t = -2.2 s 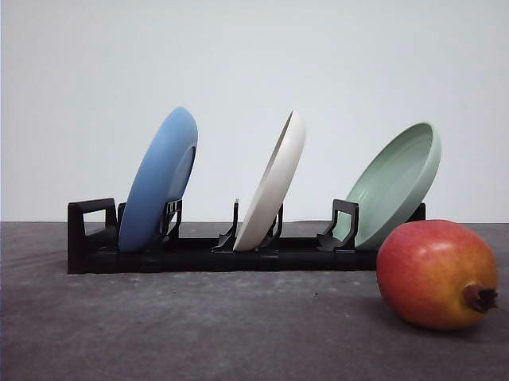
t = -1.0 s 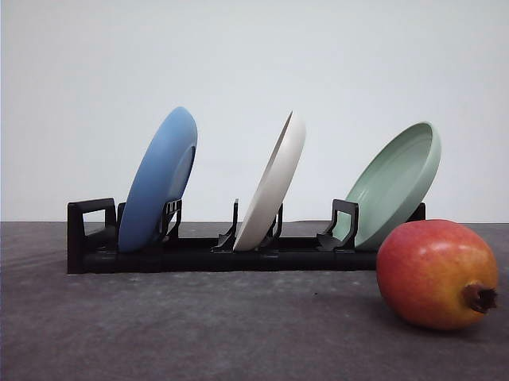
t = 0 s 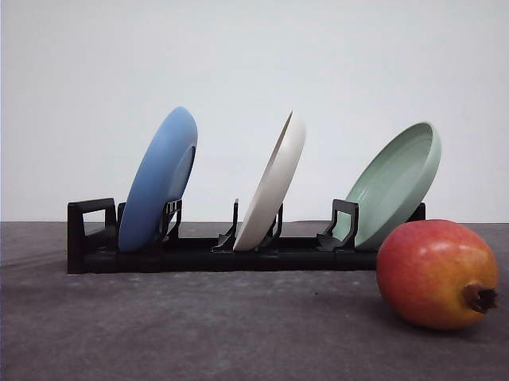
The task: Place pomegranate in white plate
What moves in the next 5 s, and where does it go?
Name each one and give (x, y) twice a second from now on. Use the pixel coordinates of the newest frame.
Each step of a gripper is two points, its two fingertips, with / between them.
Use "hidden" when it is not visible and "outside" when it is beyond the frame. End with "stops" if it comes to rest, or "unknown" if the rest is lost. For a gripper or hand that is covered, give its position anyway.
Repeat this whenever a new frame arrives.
white plate: (270, 181) (270, 181) (270, 181) (270, 181) (269, 181) (257, 144) (228, 52) (178, 154) (157, 280) (162, 319) (165, 321)
robot's left gripper: outside outside (279, 92)/(324, 61) (305, 150)/(348, 134) (319, 160)/(319, 160) (325, 134)/(325, 134) outside (247, 9)/(247, 9) (239, 340)/(239, 340) (215, 358)/outside (235, 186)/(304, 217)

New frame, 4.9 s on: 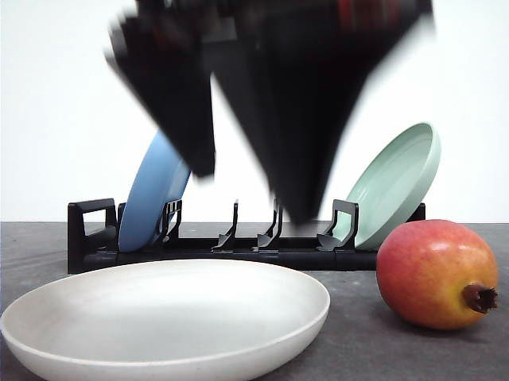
red pomegranate: (437, 275) (437, 275) (437, 275) (437, 275) (375, 219) (247, 233) (190, 272) stops
robot's left gripper: (232, 245)/(297, 304) outside outside outside outside outside outside outside outside outside outside
robot's right gripper: outside (409, 22)/(451, 76) (403, 161)/(470, 196) (384, 273)/(456, 296) (396, 277)/(443, 289) (196, 243)/(246, 255) (139, 303)/(198, 305) (116, 302)/(210, 306) (209, 102)/(282, 134) outside outside

